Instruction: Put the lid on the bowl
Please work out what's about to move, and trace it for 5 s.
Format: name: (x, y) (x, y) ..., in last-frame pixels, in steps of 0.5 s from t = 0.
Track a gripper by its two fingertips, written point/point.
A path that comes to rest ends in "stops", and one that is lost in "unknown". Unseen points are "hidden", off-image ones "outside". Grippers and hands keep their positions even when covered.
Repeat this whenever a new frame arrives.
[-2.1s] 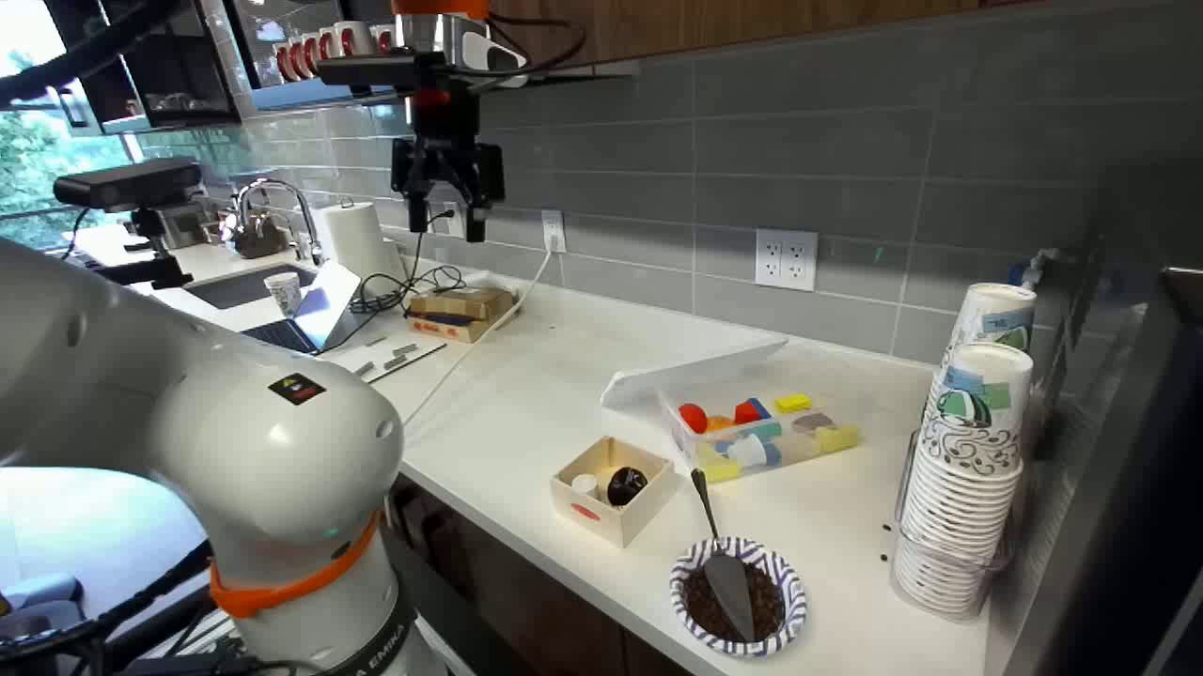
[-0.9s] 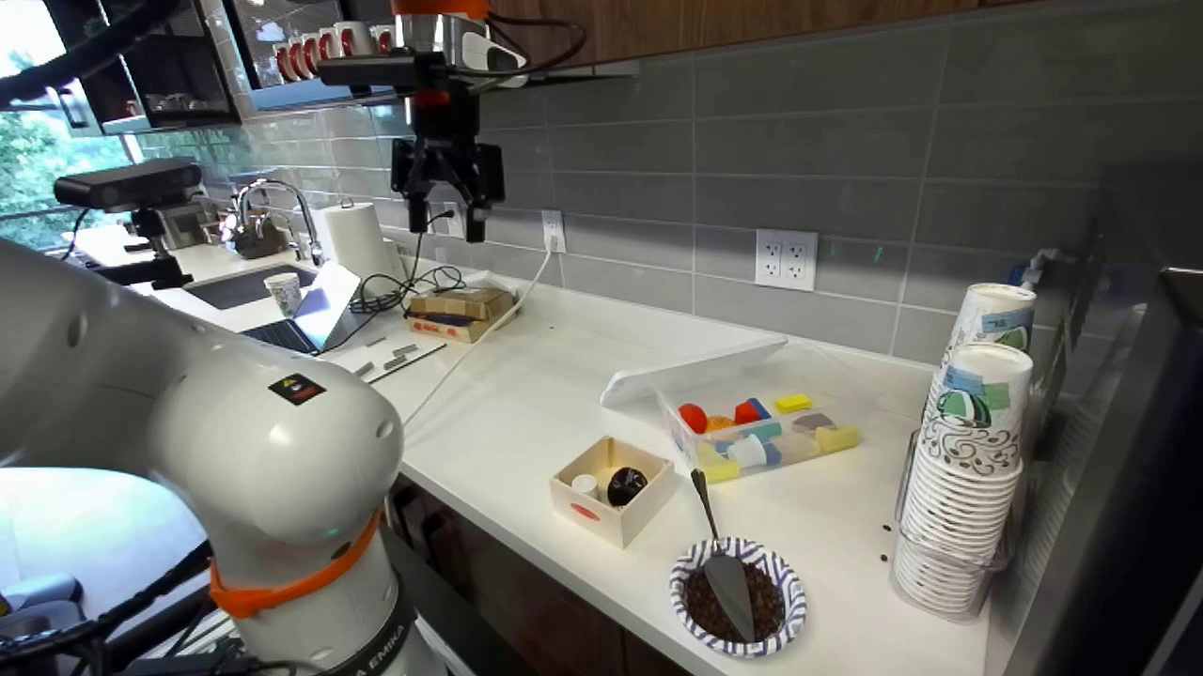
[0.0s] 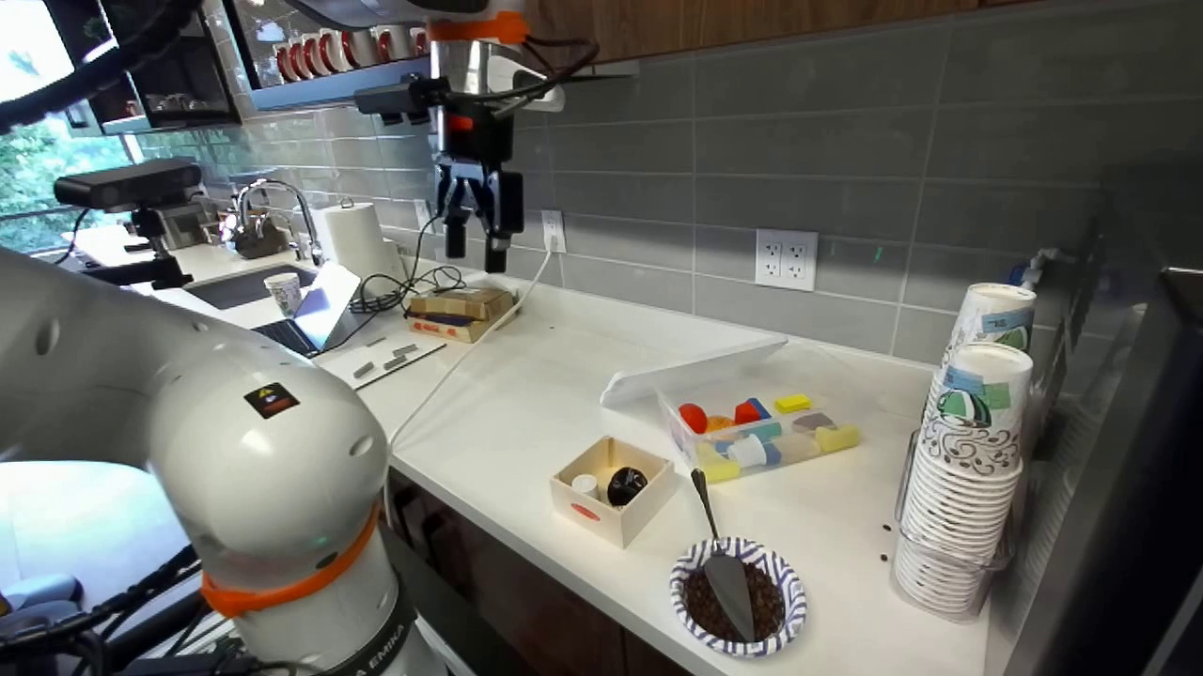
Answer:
gripper: (496, 271)/(459, 259) (562, 332)/(541, 306) (629, 385)/(620, 347) (629, 402)/(623, 361) (634, 409)/(634, 366) (661, 420)/(679, 375) (698, 378)/(715, 333) (713, 390)/(714, 347) (736, 376)/(732, 332) (738, 378)/(735, 335) (747, 375)/(739, 332)

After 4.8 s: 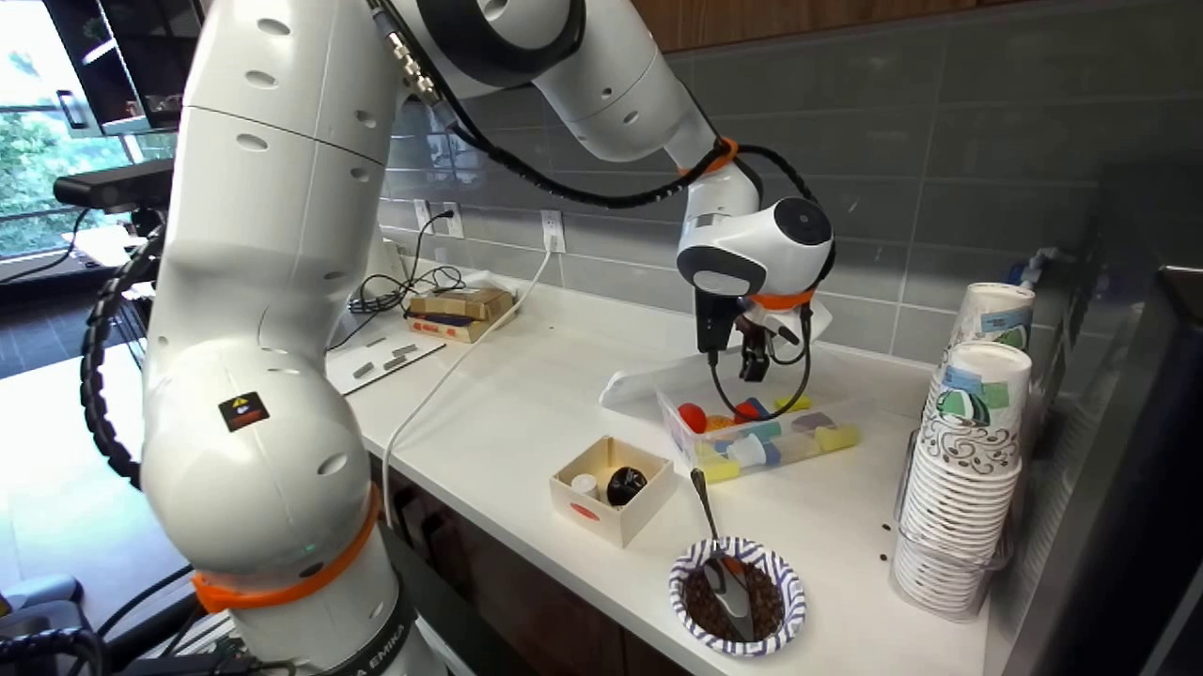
clear plastic lid: (695, 377) (695, 377) (695, 377) (695, 377) (695, 377) (695, 377) (695, 377) (695, 376) (697, 376) (710, 369) (738, 360)
gripper: (745, 376)/(740, 332) (750, 375)/(737, 334) (756, 366)/(737, 332) (751, 361)/(731, 330) (738, 359)/(718, 329) (726, 358)/(707, 329) (722, 363)/(704, 334) (718, 363)/(708, 347) (715, 363)/(711, 356) (725, 352)/(720, 345) (750, 341)/(747, 332)

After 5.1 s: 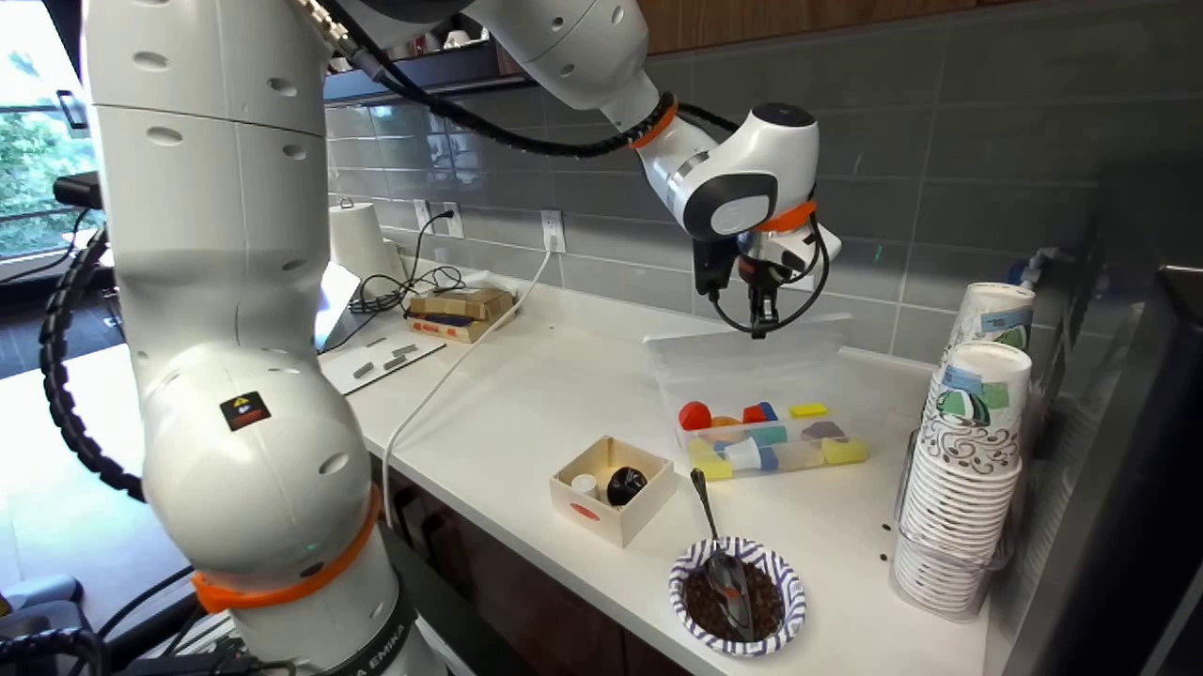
clear plastic lid: (746, 357) (766, 353) (771, 353) (779, 357) (783, 365) (781, 376) (779, 386) (777, 403) (775, 424) (772, 431) (768, 431)
clear container of toy blocks: (769, 428) (773, 430) (774, 432) (776, 440) (778, 448) (777, 451) (777, 455) (775, 459) (773, 462) stops
gripper: (757, 338)/(755, 329) (777, 334)/(776, 325) (776, 340)/(775, 330) (785, 346)/(784, 335) (789, 356)/(789, 344) (785, 373)/(785, 361) (786, 387)/(785, 374) (785, 419)/(784, 406) (786, 457)/(784, 438) (778, 507)/(772, 453) (769, 511)/(762, 455)

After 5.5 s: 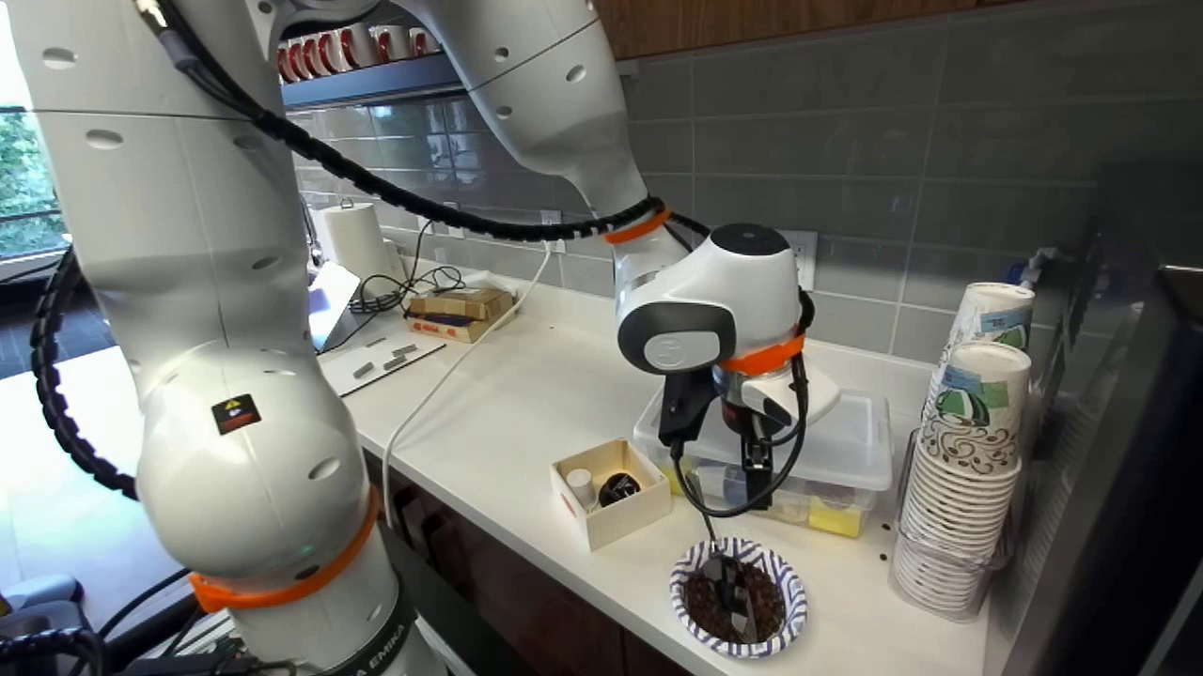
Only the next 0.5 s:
gripper: (758, 505)/(753, 452) (756, 480)/(752, 429)

